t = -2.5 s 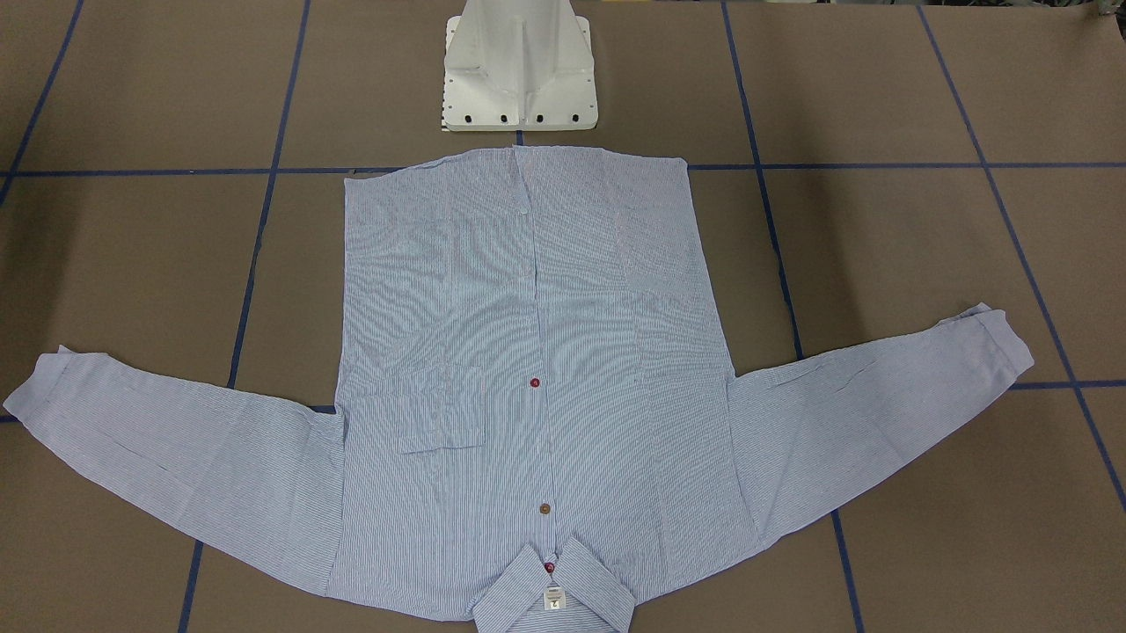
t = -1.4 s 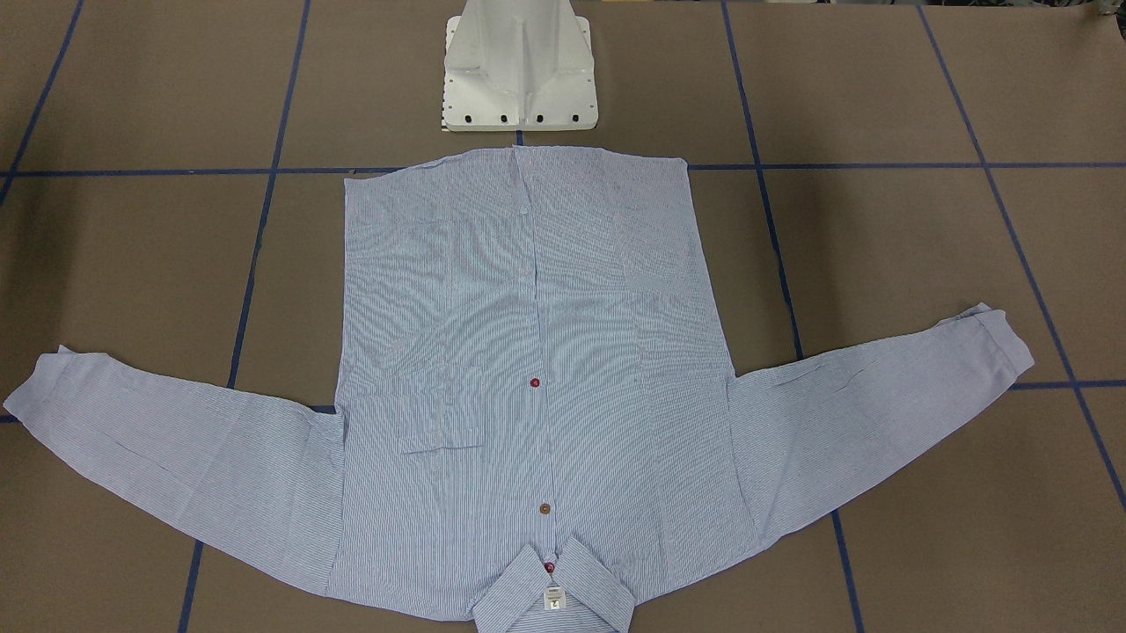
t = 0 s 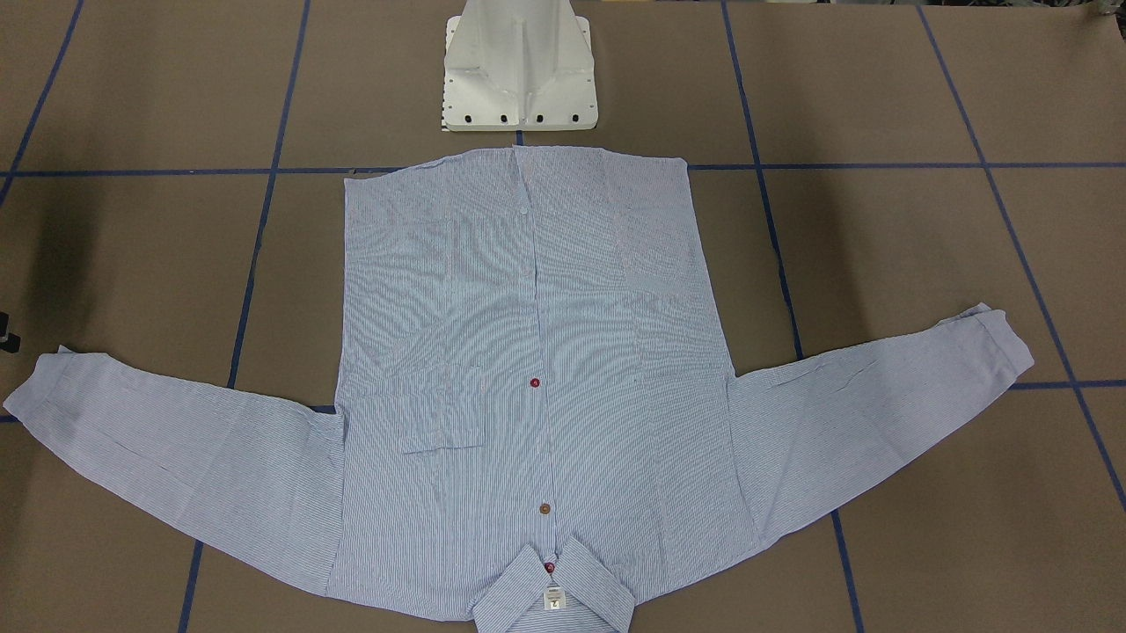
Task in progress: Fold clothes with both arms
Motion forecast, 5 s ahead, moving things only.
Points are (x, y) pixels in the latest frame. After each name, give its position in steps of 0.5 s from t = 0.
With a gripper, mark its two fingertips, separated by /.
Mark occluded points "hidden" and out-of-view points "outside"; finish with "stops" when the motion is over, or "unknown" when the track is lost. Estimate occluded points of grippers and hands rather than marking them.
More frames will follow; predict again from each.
robot's right gripper: (16, 347)/outside (62, 354)/outside (79, 367)/(16, 378) (81, 367)/(18, 377) (86, 362)/(24, 372) (86, 360)/(33, 369) (86, 362)/(41, 369) (71, 367)/(67, 368) (66, 362)/(62, 363) (112, 342)/(108, 344) (238, 301)/(234, 304)

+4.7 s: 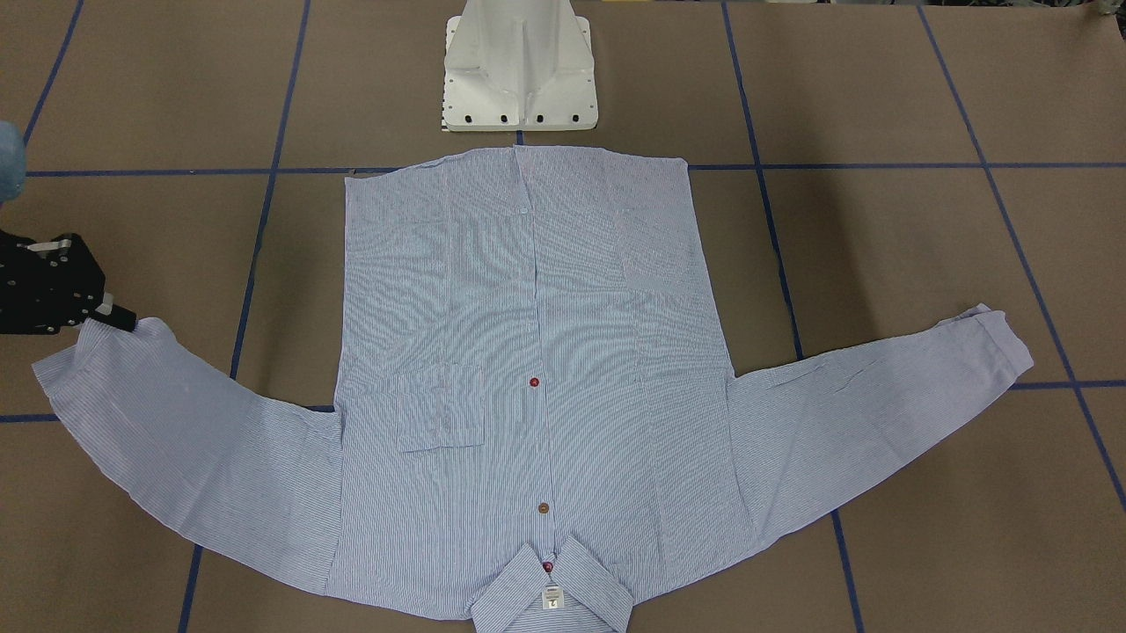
light blue striped shirt: (537, 403) (565, 399) (586, 397) (590, 396) stops
robot's right gripper: (137, 325)/(133, 328) (308, 298)/(304, 301) (449, 314)/(444, 318) (508, 337)/(503, 340) (554, 351)/(549, 354) (604, 364)/(600, 366) (655, 358)/(633, 370) (671, 347)/(612, 377) (636, 387)/(572, 416) (530, 467)/(457, 494) (434, 505)/(360, 531)

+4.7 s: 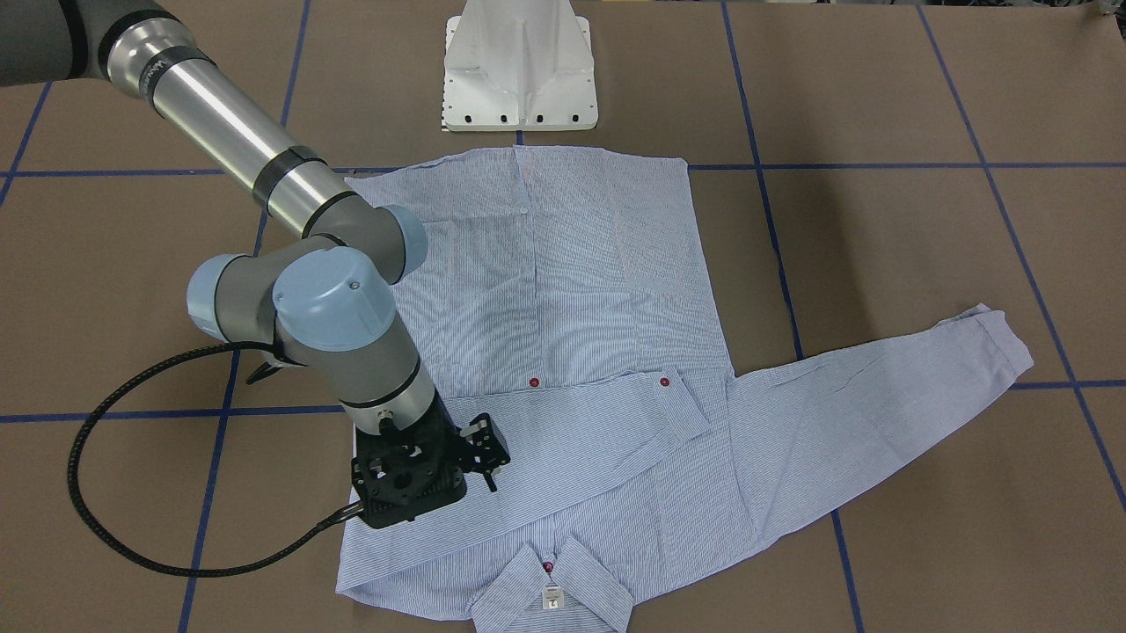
light blue striped shirt: (596, 394) (596, 394) (596, 394) (596, 394) (596, 394) (596, 394) (585, 401) (573, 408) stops
robot's left gripper: outside outside outside outside outside outside outside outside outside (1105, 326)/(1041, 320) (1072, 345)/(1012, 347)
robot's right gripper: (492, 486)/(418, 513) (413, 515)/(338, 540) (378, 538)/(304, 558) (386, 544)/(330, 561) (375, 546)/(336, 557) (359, 555)/(340, 561) (344, 563)/(342, 563) (305, 579)/(303, 580) (334, 571)/(288, 586) (327, 528)/(244, 555) (276, 464)/(197, 491)

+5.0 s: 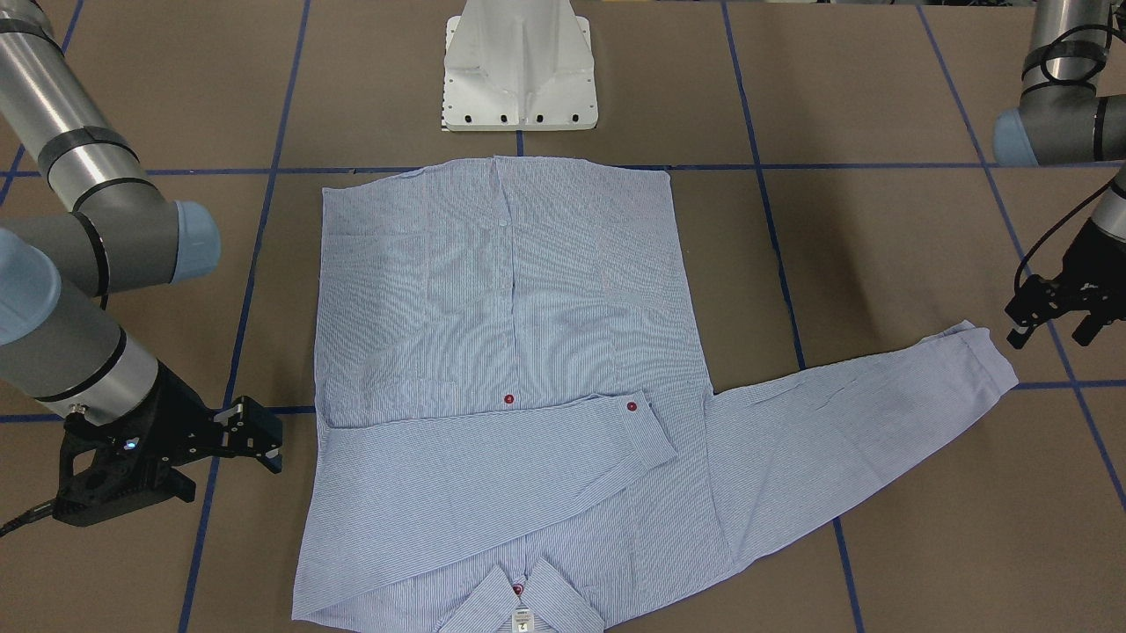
robot's left gripper: (1074, 344)/(1013, 346) (1026, 349)/(971, 353) (1012, 349)/(961, 353) (1010, 350)/(964, 354) (1008, 349)/(967, 353) (1002, 348)/(963, 351) (993, 347)/(960, 350) (978, 350)/(968, 351) (966, 346)/(965, 346) (933, 319)/(932, 319) (918, 325)/(917, 325)
robot's right gripper: (278, 468)/(199, 495) (268, 437)/(188, 463) (267, 436)/(186, 462) (270, 435)/(189, 462) (271, 435)/(190, 461) (271, 436)/(190, 462) (270, 437)/(189, 463) (268, 437)/(187, 463) (264, 435)/(184, 460) (245, 414)/(164, 433) (207, 365)/(130, 379)

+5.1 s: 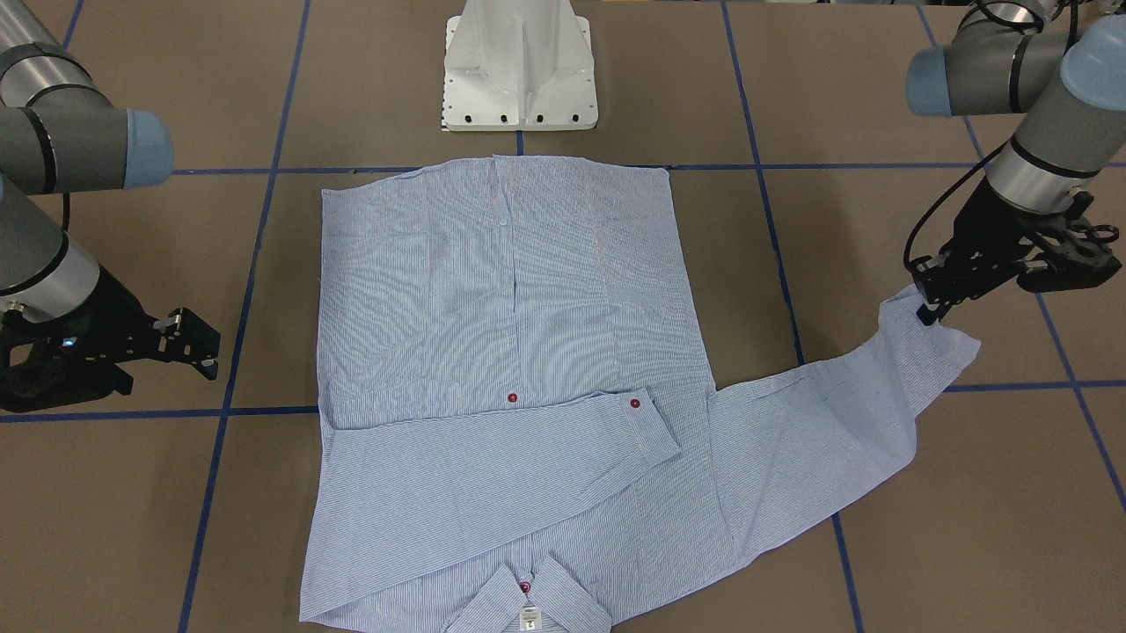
light blue striped shirt: (566, 408) (547, 406) (527, 404) (512, 403) stops
robot's left gripper: (910, 328)/(909, 328) (821, 330)/(819, 331) (660, 329)/(658, 329) (562, 318)/(560, 318) (543, 323)/(541, 324) (490, 320)/(488, 320) (463, 321)/(461, 321) (453, 324)/(416, 321) (463, 321)/(396, 313) (543, 289)/(483, 286) (588, 219)/(527, 215)
robot's right gripper: (201, 356)/(125, 369) (178, 314)/(104, 325) (165, 305)/(93, 313) (163, 305)/(92, 313) (164, 305)/(92, 313) (166, 304)/(95, 313) (169, 304)/(97, 313) (173, 304)/(101, 313) (176, 303)/(105, 313) (236, 275)/(170, 284) (303, 224)/(245, 232)

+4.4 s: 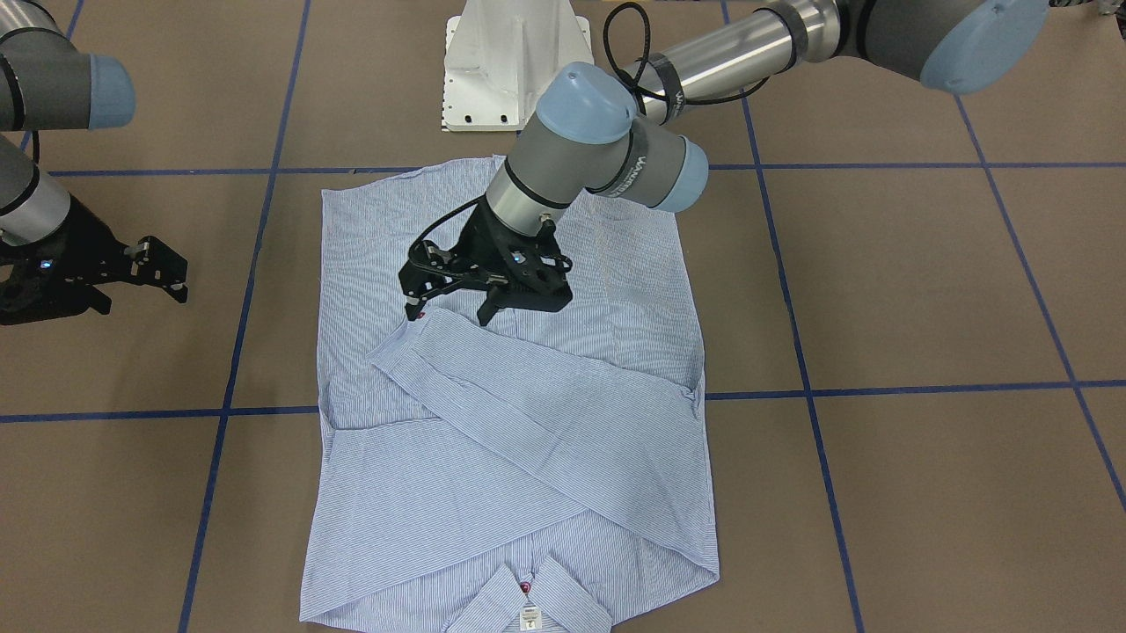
robot's left gripper: (522, 305)/(461, 301) (586, 225)/(526, 221) (591, 212)/(531, 207) (593, 212)/(532, 207) (595, 210)/(535, 205) (597, 209)/(537, 203) (598, 208)/(538, 203) (599, 208)/(539, 203) (600, 207)/(540, 201) (619, 210)/(562, 209) (656, 191)/(604, 194)
robot's right gripper: (216, 283)/(148, 293) (292, 231)/(233, 240) (336, 206)/(281, 213) (343, 199)/(302, 205) (341, 197)/(313, 200) (338, 197)/(315, 200) (338, 195)/(316, 198) (340, 193)/(319, 196) (331, 193)/(330, 194) (336, 189)/(335, 189) (344, 186)/(343, 186)

